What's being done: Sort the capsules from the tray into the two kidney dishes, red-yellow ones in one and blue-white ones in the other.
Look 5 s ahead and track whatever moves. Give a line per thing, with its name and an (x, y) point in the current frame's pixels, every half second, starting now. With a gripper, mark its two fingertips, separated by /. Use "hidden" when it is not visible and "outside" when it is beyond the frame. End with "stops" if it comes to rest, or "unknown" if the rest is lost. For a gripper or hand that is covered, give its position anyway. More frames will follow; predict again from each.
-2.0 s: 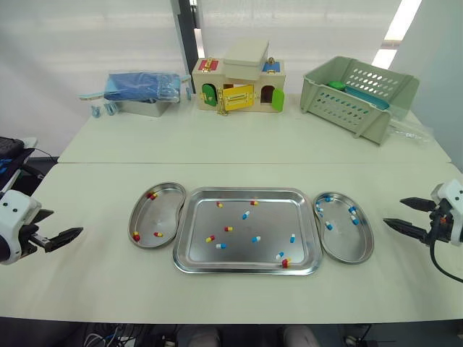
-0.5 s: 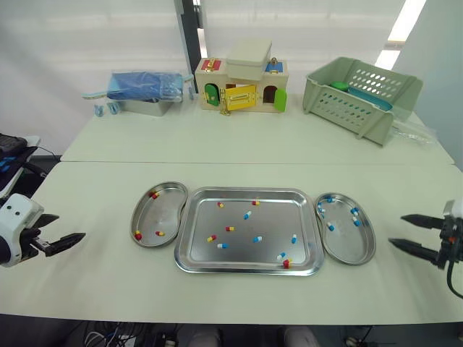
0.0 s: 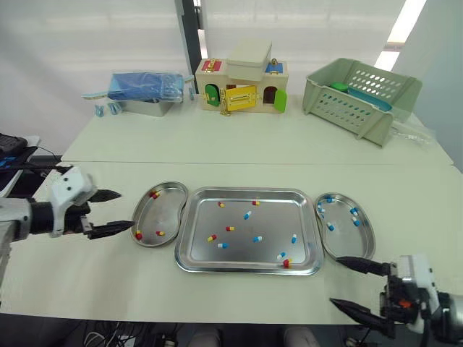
red-yellow capsule: (211, 238) (211, 238) (211, 238) (212, 237) (213, 236) (177, 217) (159, 221) hidden (151, 231) stops
left gripper: (122, 195)/(135, 223) (181, 196)/(183, 228) (200, 217)/(203, 247) (209, 231)/(211, 241) (212, 234)/(213, 239) (176, 215)/(178, 219) (158, 220)/(160, 224) (152, 214)/(165, 231) (127, 208)/(146, 231) (101, 213)/(122, 235) (81, 225)/(103, 245)
right gripper: (335, 259)/(329, 299) (314, 260)/(300, 300) (316, 258)/(300, 294) (314, 261)/(298, 297) (315, 262)/(298, 298) (306, 267)/(294, 310) (299, 272)/(292, 318) (299, 270)/(293, 315) (321, 252)/(314, 293) (351, 238)/(343, 272) (377, 233)/(366, 262)

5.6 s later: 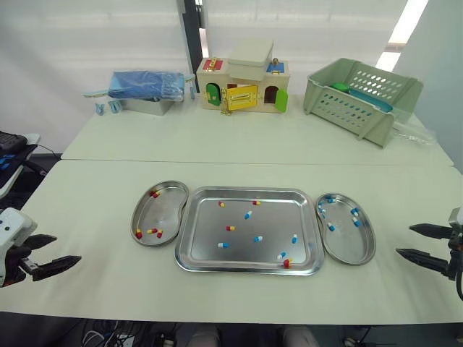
red-yellow capsule: (221, 205) (221, 205) (221, 205) (221, 205) (221, 205) hidden hidden hidden hidden (168, 218) (168, 218)
left gripper: (57, 238)/(82, 257) (129, 213)/(141, 239) (190, 197)/(189, 227) (217, 196)/(209, 224) (221, 200)/(215, 221) (221, 205)/(218, 217) (218, 210)/(218, 213) (171, 202)/(170, 205) (169, 210)/(170, 215) (166, 197)/(171, 225) (102, 218)/(123, 236)
right gripper: (409, 227)/(395, 249) (357, 247)/(343, 280) (320, 259)/(304, 298) (311, 259)/(290, 297) (312, 258)/(289, 294) (312, 257)/(289, 292) (312, 257)/(289, 291) (300, 267)/(284, 310) (300, 264)/(287, 307) (319, 254)/(307, 293) (399, 216)/(382, 239)

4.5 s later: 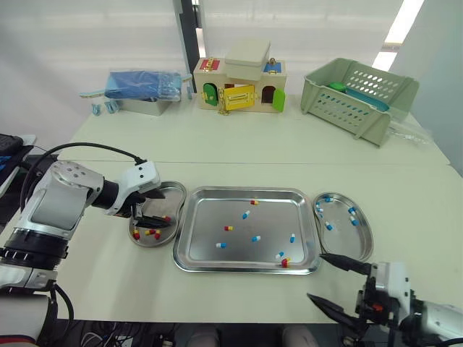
blue-white capsule: (222, 246) (222, 246) (222, 246) (222, 246) (222, 246) hidden hidden hidden (221, 245) (227, 240) (275, 235)
left gripper: (166, 197)/(171, 225) (102, 218)/(123, 236) (69, 239)/(95, 255) (96, 228)/(123, 252) (136, 252)/(165, 282) (152, 271)/(183, 303) (154, 270)/(188, 302) (156, 269)/(190, 300) (154, 268)/(189, 298) (165, 266)/(195, 303) (182, 265)/(205, 311)
right gripper: (319, 254)/(307, 293) (399, 216)/(382, 239) (409, 200)/(392, 219) (407, 196)/(391, 215) (382, 189)/(374, 214) (326, 198)/(322, 224) (256, 216)/(252, 239) (216, 230)/(213, 251) (218, 238)/(217, 249) (227, 237)/(226, 243) (274, 231)/(272, 237)

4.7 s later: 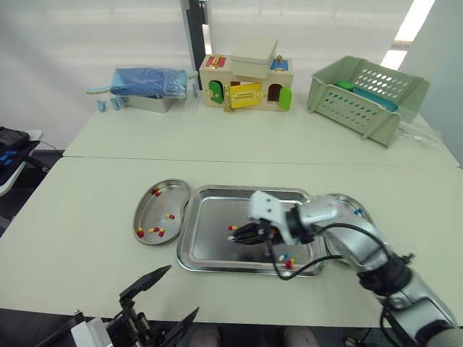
blue-white capsule: (232, 238) (303, 233) (360, 229) hidden hidden (365, 252) stops
left gripper: (172, 265)/(199, 307) (189, 265)/(209, 314) (202, 265)/(217, 320) (184, 260)/(201, 310) (105, 231)/(129, 266) (50, 207)/(78, 231) (93, 204)/(111, 231) (136, 201)/(145, 232) (184, 202)/(184, 235) (211, 213)/(205, 245) (222, 218)/(219, 243)
right gripper: (232, 233)/(231, 240) (302, 229)/(300, 235) (358, 226)/(355, 234) (364, 222)/(357, 244) (389, 221)/(380, 245) (403, 224)/(393, 250) (377, 243)/(369, 275) (350, 261)/(345, 301) (324, 262)/(313, 304) (309, 265)/(296, 310) (309, 266)/(295, 310)

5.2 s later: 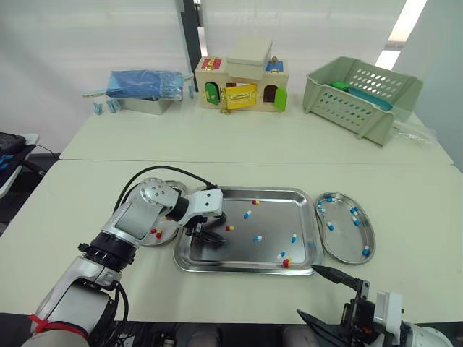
red-yellow capsule: (230, 228) (231, 229) (224, 231) (200, 228) (175, 225) (159, 228) (158, 236) stops
left gripper: (226, 219)/(224, 241) (231, 227)/(231, 232) (225, 228)/(225, 234) (198, 221)/(200, 229) (172, 215)/(175, 223) (154, 207)/(163, 223) (148, 193)/(164, 218) (144, 181)/(159, 200) (113, 193)/(131, 207) (60, 224)/(85, 239) (48, 244)/(75, 262)
right gripper: (310, 265)/(297, 309) (313, 266)/(297, 308) (314, 267)/(300, 310) (309, 269)/(300, 315) (305, 270)/(300, 319) (302, 271)/(300, 321) (307, 269)/(304, 317) (315, 263)/(310, 309) (340, 251)/(333, 290) (386, 231)/(376, 257) (408, 212)/(392, 230)

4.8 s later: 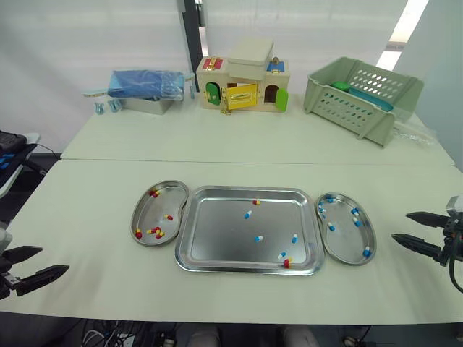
blue-white capsule: (258, 239) (258, 239) (258, 239) (258, 239) (258, 239) (258, 239) (258, 239) (258, 239) (258, 238) (260, 235) (293, 231)
left gripper: (43, 249)/(70, 266) (56, 237)/(82, 256) (102, 253)/(129, 279) (148, 269)/(177, 302) (161, 271)/(191, 306) (166, 270)/(196, 304) (170, 269)/(202, 303) (171, 270)/(204, 304) (171, 271)/(204, 305) (173, 270)/(205, 306) (192, 267)/(218, 313)
right gripper: (405, 215)/(391, 234) (412, 208)/(394, 223) (412, 208)/(395, 223) (411, 207)/(396, 223) (369, 208)/(358, 228) (316, 208)/(310, 234) (263, 209)/(263, 240) (252, 218)/(254, 244) (253, 227)/(254, 245) (258, 231)/(258, 238) (291, 229)/(290, 234)

